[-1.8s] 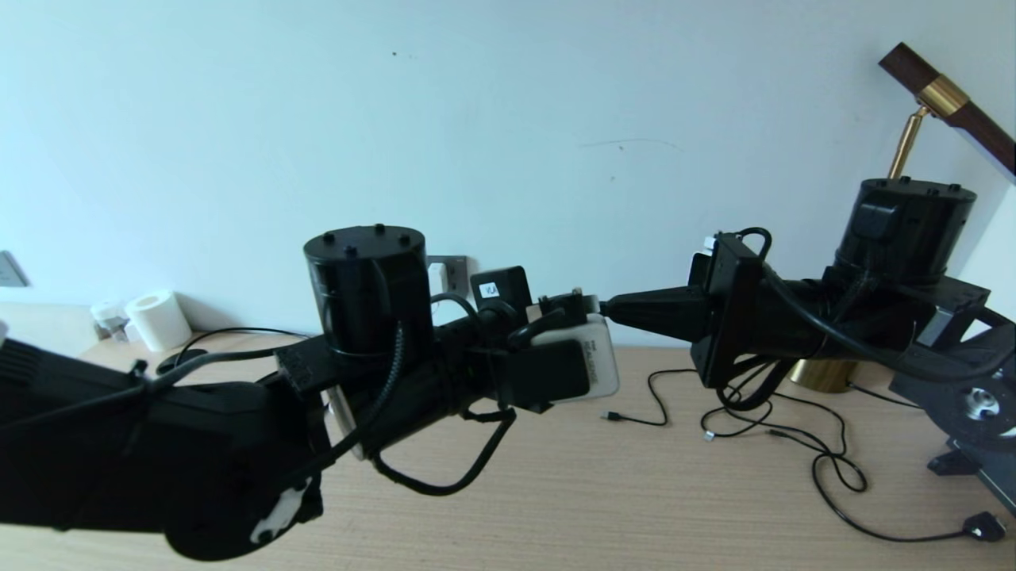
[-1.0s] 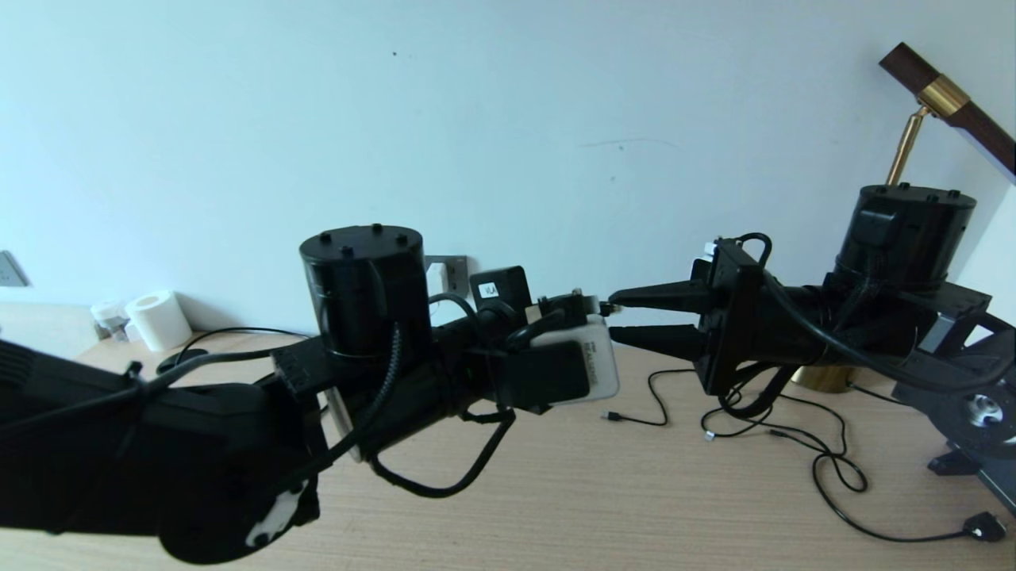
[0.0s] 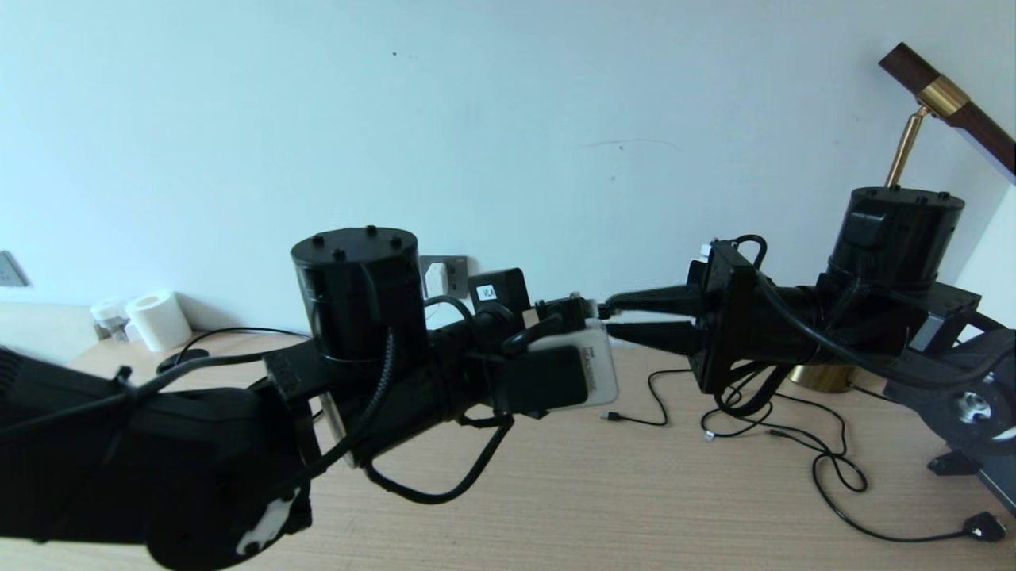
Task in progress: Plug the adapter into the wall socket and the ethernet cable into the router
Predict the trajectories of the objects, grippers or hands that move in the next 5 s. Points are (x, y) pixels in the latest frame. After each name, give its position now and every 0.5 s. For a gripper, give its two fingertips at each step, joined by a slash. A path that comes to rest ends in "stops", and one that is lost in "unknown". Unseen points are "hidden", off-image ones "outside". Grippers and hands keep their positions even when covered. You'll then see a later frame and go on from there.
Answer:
robot's left gripper: (571, 306)/(572, 313) (575, 311)/(576, 318) (575, 310)/(577, 321) (569, 275)/(583, 345) (562, 274)/(580, 379) (556, 259)/(578, 375) (548, 243)/(575, 367) (551, 249)/(576, 371) (545, 239)/(570, 355) (546, 243)/(570, 359) (552, 285)/(562, 336)
robot's right gripper: (613, 299)/(611, 318) (612, 307)/(611, 312) (613, 307)/(612, 312) (614, 308)/(613, 313) (628, 310)/(627, 316) (634, 316)/(633, 322) (624, 309)/(623, 316) (615, 301)/(614, 307) (610, 307)/(610, 313) stops

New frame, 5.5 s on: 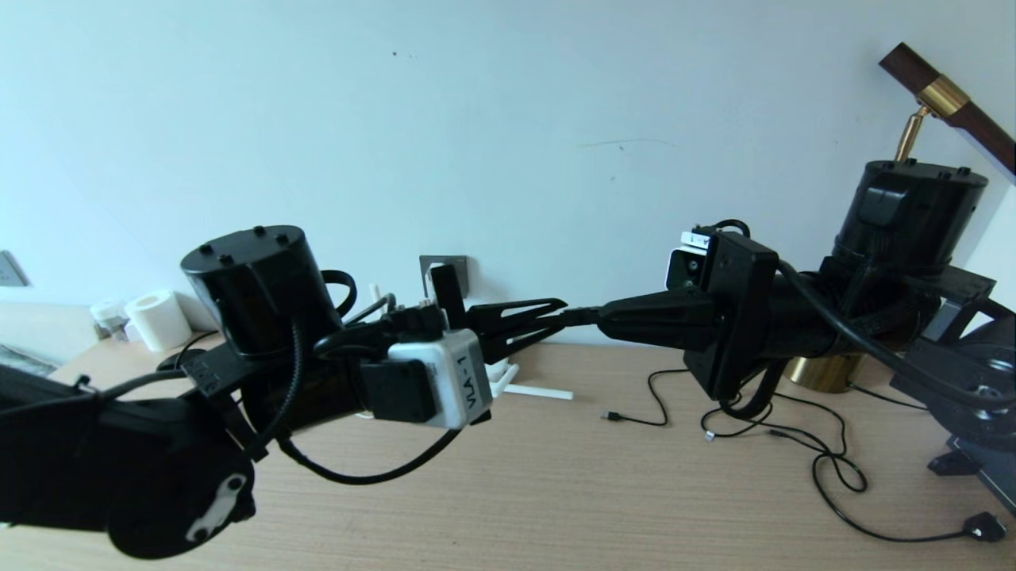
black ethernet cable: (394, 363) (390, 365) (359, 365) (316, 360) (302, 358) (278, 358) (280, 360) (283, 361) (297, 362) (304, 363) (305, 364)
robot's left gripper: (554, 311)/(556, 319) (552, 316)/(553, 325) (504, 340)/(507, 348) (434, 334)/(438, 340) (407, 334)/(412, 339) (346, 327)/(350, 333) (345, 314)/(349, 321) (347, 332)/(351, 339) (386, 338)/(388, 345) (394, 338)/(396, 345) (394, 344)/(396, 351)
robot's right gripper: (607, 309)/(606, 315) (610, 284)/(604, 341) (616, 269)/(606, 370) (619, 260)/(607, 380) (558, 259)/(555, 382) (456, 251)/(471, 391) (412, 249)/(433, 377) (407, 257)/(428, 380) (421, 265)/(441, 385) (423, 277)/(439, 377) (430, 329)/(432, 336)

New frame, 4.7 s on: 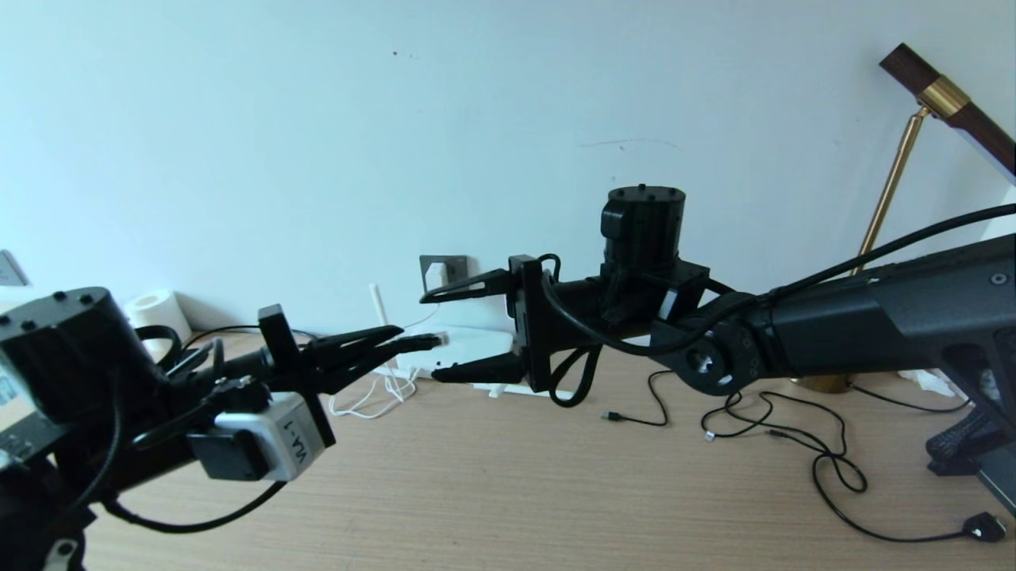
robot's left gripper: (395, 341)/(397, 348) (393, 344)/(395, 351) (393, 347)/(395, 355) (392, 346)/(395, 358) (389, 319)/(408, 387) (387, 313)/(411, 405) (393, 311)/(419, 414) (391, 308)/(419, 415) (391, 307)/(419, 415) (391, 313)/(418, 415) (402, 365)/(405, 378)
robot's right gripper: (425, 293)/(436, 365) (430, 329)/(431, 338) (429, 331)/(430, 339) (428, 331)/(430, 340) (428, 332)/(430, 341) (428, 334)/(430, 343) (428, 335)/(429, 343) stops

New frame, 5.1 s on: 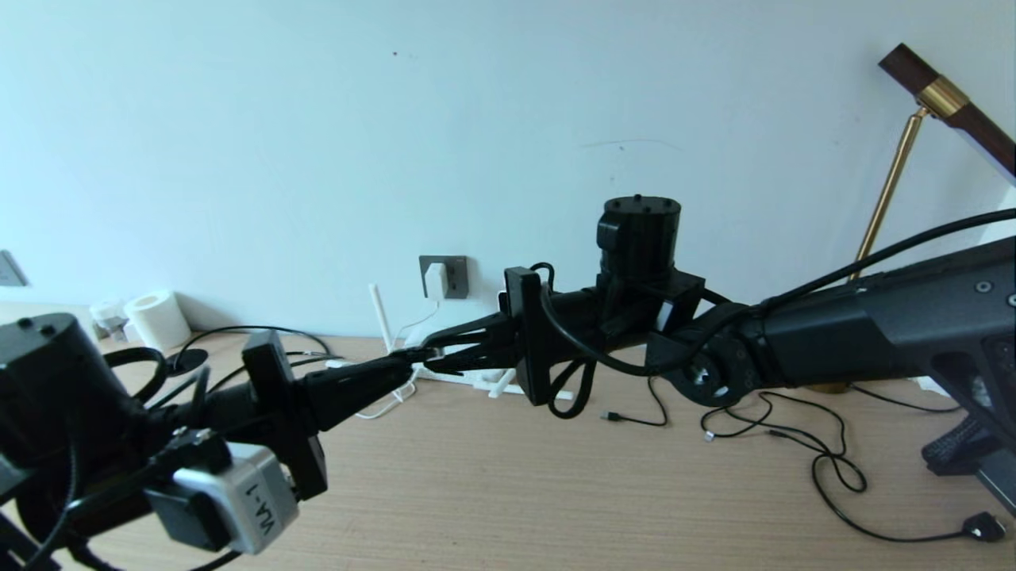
black ethernet cable: (310, 376) (310, 376) (310, 376) (310, 378) (307, 382) (306, 384) (305, 384) (302, 385) (300, 385) (289, 389) (279, 394)
robot's left gripper: (403, 371)/(404, 374) (402, 371)/(403, 374) (401, 368)/(402, 372) (392, 336)/(410, 402) (389, 321)/(414, 413) (385, 316)/(414, 420) (389, 341)/(407, 406) (397, 371)/(399, 378) (395, 377)/(396, 384) (376, 375)/(380, 382) (335, 378)/(340, 381)
robot's right gripper: (427, 342)/(428, 351) (425, 344)/(426, 352) (424, 344)/(425, 353) (424, 345)/(425, 354) (418, 351)/(420, 360) (418, 352)/(420, 361) (418, 352)/(420, 361) (418, 352)/(420, 361) (413, 326)/(424, 384) (494, 253)/(497, 350) (649, 276)/(650, 339)

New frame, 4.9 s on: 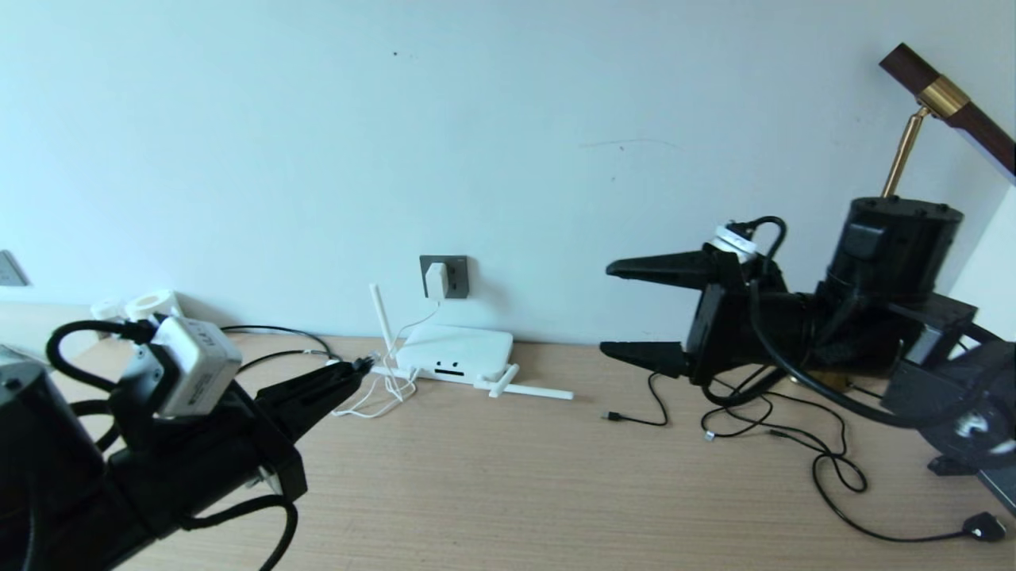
black ethernet cable: (278, 390) (284, 405) stops
robot's left gripper: (343, 375)/(347, 379) (342, 428)/(347, 430) (367, 420)/(371, 422) (410, 404)/(414, 406) (433, 409)/(436, 410) (437, 401)/(441, 402) (432, 390)/(436, 390) (426, 384)/(430, 385) (423, 380)/(427, 380) (421, 387)/(425, 387) (422, 389)/(426, 389)
robot's right gripper: (613, 262)/(607, 340) (794, 303)/(840, 329) (946, 512)/outside outside outside outside outside outside outside outside outside

